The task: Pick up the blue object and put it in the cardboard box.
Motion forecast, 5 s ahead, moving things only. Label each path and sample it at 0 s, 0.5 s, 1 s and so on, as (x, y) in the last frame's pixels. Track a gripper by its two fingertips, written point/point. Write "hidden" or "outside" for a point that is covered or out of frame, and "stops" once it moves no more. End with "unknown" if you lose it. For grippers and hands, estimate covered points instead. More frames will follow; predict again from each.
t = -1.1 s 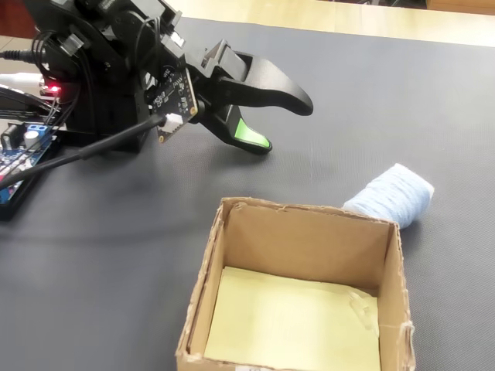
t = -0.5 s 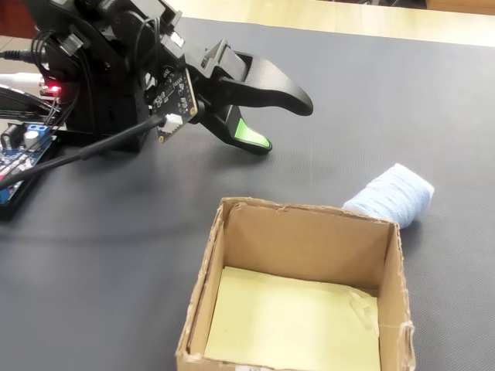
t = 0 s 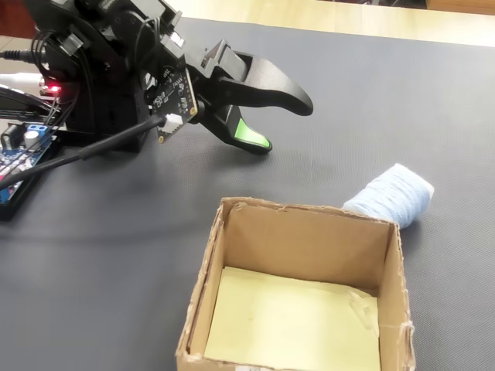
light blue yarn spool: (389, 202) (389, 202) (389, 202) (389, 202) (389, 202) (389, 202) (391, 205) (404, 205) (398, 173) (315, 225) (300, 342)
black robot gripper: (269, 148)/(309, 111) (269, 148)/(309, 110) (270, 147)/(310, 109) (281, 140)/(319, 108) (312, 140)/(353, 117) (344, 173)/(394, 166) (362, 206)/(413, 213) (380, 207)/(424, 211) (373, 174)/(421, 166) (303, 213)/(332, 199) (305, 230)/(329, 207)

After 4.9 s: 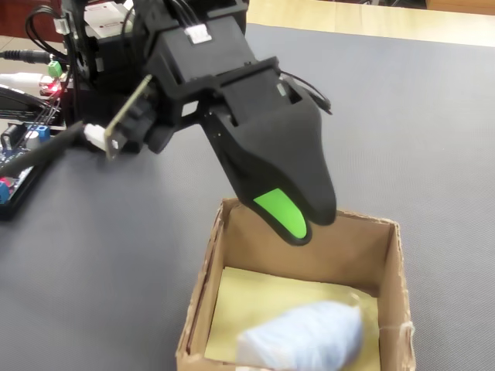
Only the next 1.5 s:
black robot gripper: (303, 239)/(327, 220) (312, 196)/(338, 155) (293, 176)/(325, 136) (273, 155)/(312, 116)

